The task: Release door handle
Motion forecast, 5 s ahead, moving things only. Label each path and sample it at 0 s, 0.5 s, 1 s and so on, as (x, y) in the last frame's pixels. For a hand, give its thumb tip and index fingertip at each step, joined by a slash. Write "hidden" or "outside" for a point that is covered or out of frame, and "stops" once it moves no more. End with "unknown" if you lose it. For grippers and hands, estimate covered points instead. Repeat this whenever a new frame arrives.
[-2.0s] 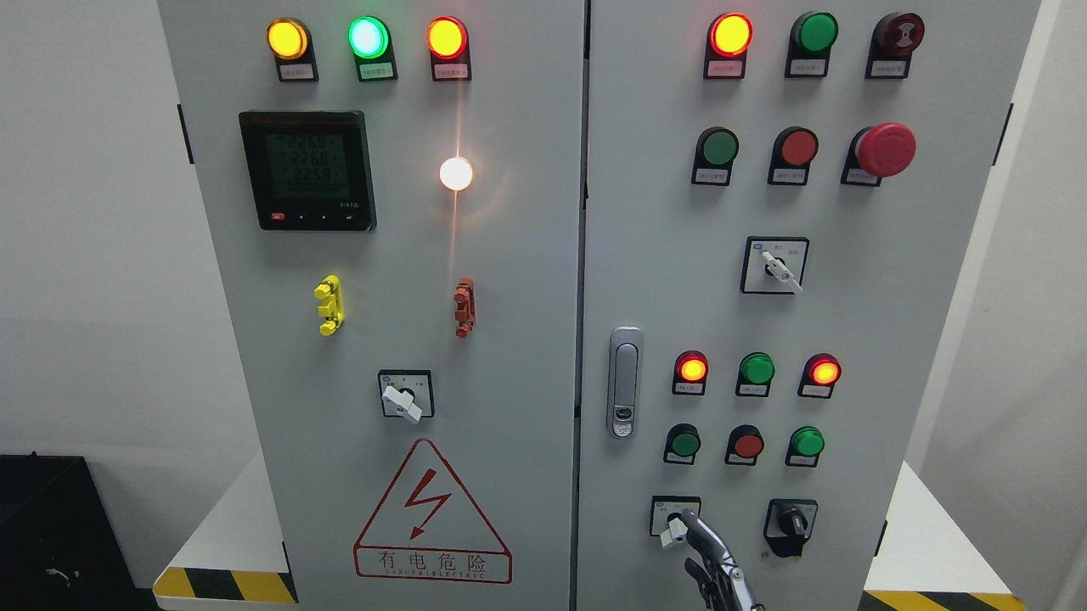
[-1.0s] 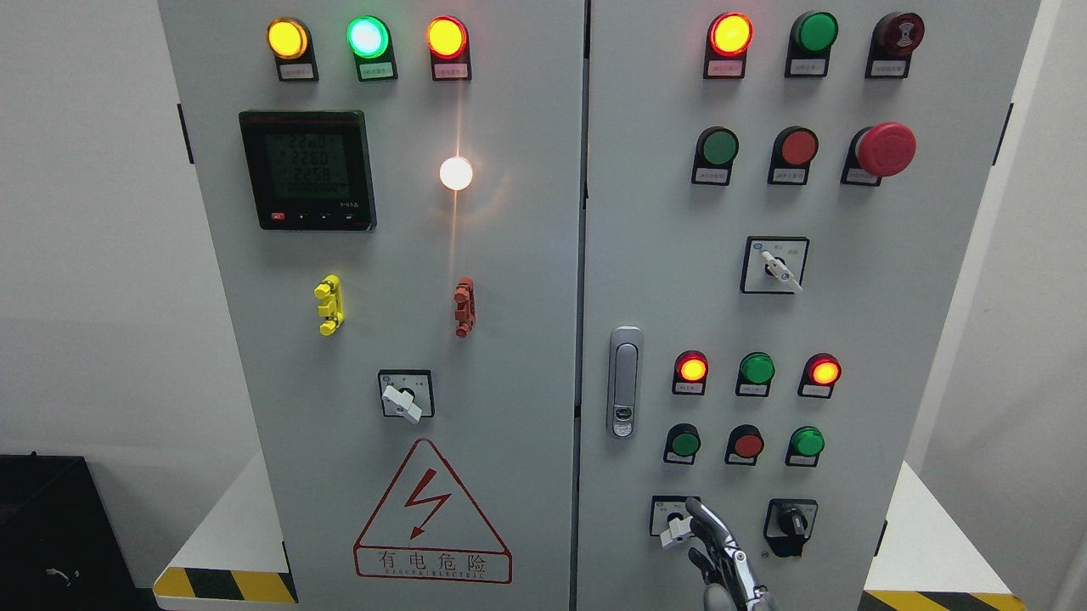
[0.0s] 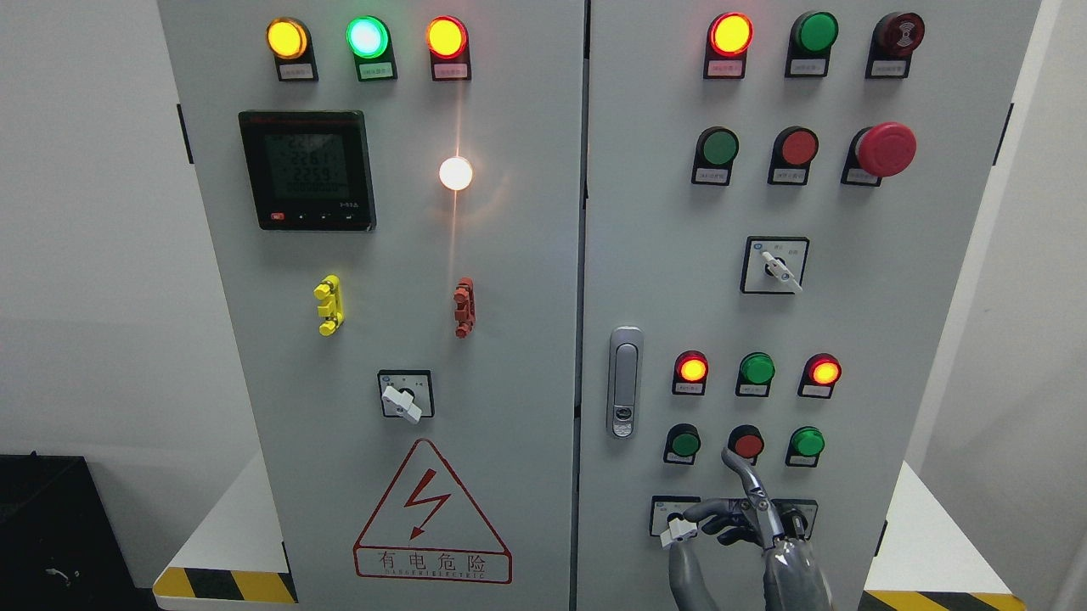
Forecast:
five-fingered robot hand: (681, 545)/(727, 453) (669, 523)/(725, 419) (647, 524)/(693, 414) (629, 531)/(664, 423) (632, 526)/(667, 424) (615, 514)/(652, 416) (598, 517)/(633, 419) (587, 518)/(621, 420) (585, 513)/(619, 418) stops

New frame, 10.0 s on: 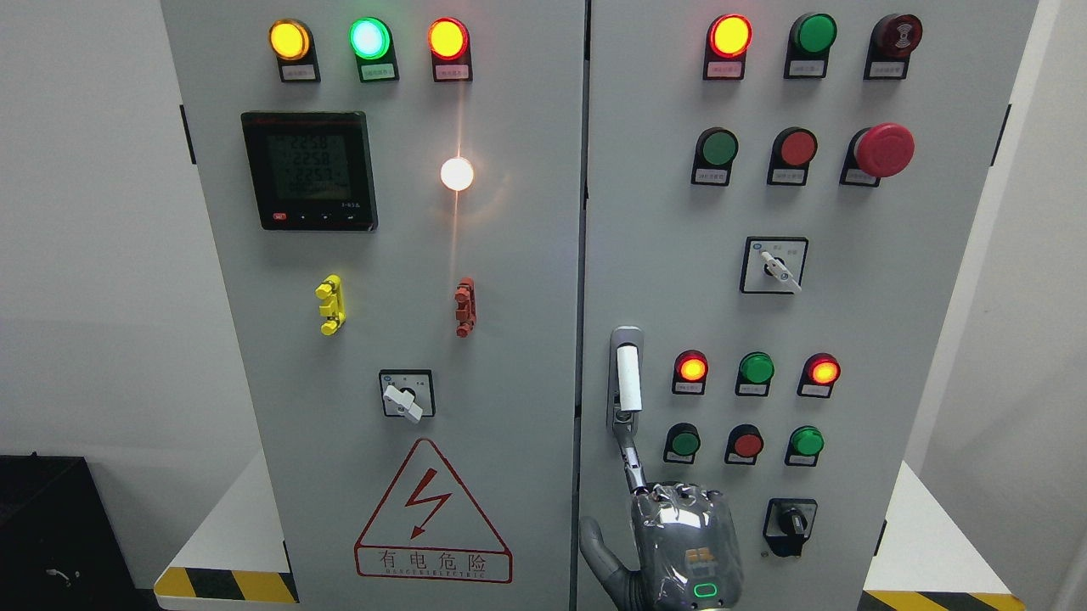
five-fingered robot hand: (588, 521)/(622, 426) (590, 517)/(623, 426) (595, 510)/(627, 419) (597, 507)/(629, 423) (600, 510)/(635, 453) (601, 497)/(644, 452) (603, 485)/(654, 452) (599, 462)/(653, 435) (595, 438)/(651, 412) (597, 425)/(653, 399) (599, 414)/(655, 389)

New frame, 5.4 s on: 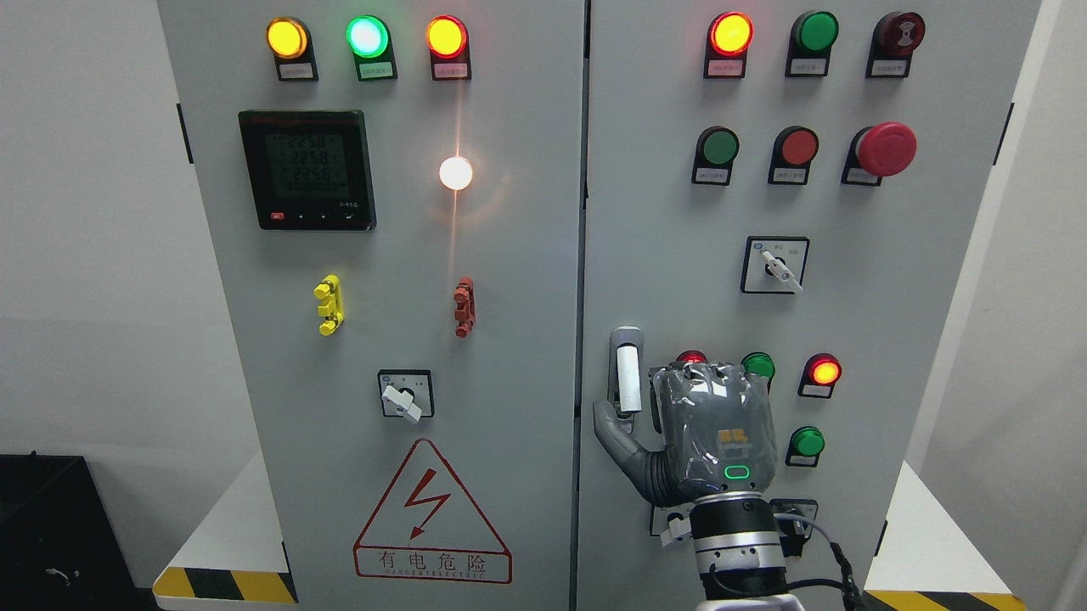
five-fingered robot hand: (601, 406)/(657, 380) (605, 405)/(659, 380) (609, 403)/(662, 380) (612, 402)/(664, 380) (614, 401)/(665, 381) (617, 400)/(667, 382) (621, 399)/(670, 382) (623, 398)/(672, 381) (627, 396)/(674, 379) stops

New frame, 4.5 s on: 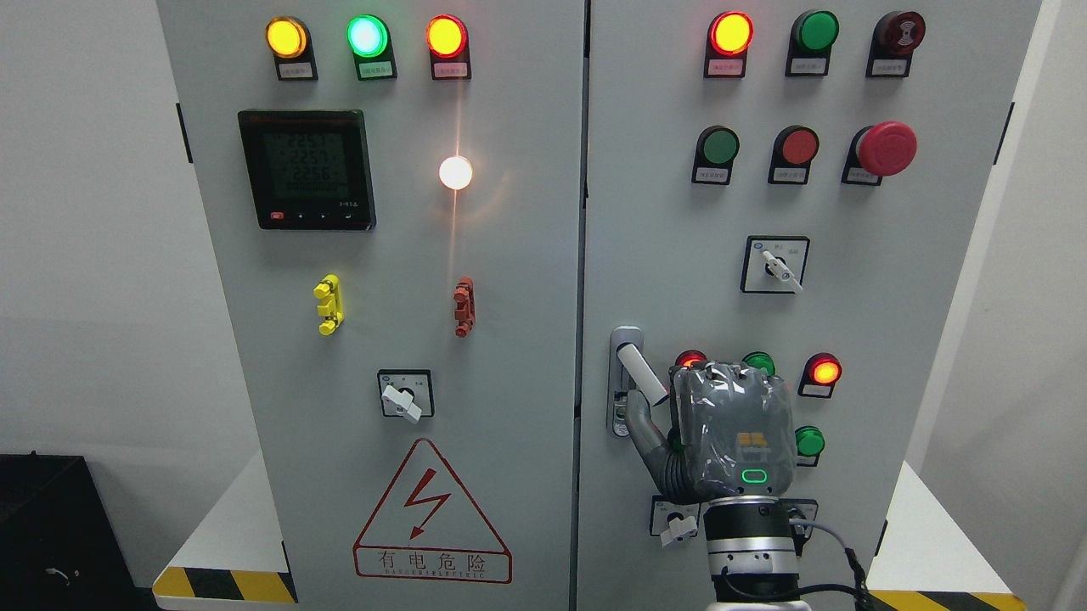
five-fingered robot hand: (634, 394)/(678, 378) (635, 395)/(678, 378) (639, 393)/(681, 377) (643, 390)/(686, 375) (649, 385)/(691, 372) (654, 382)/(700, 368) (659, 380)/(706, 365) (664, 380)/(710, 365) (667, 430)/(708, 413) (681, 491)/(721, 447) (749, 479)/(778, 399)

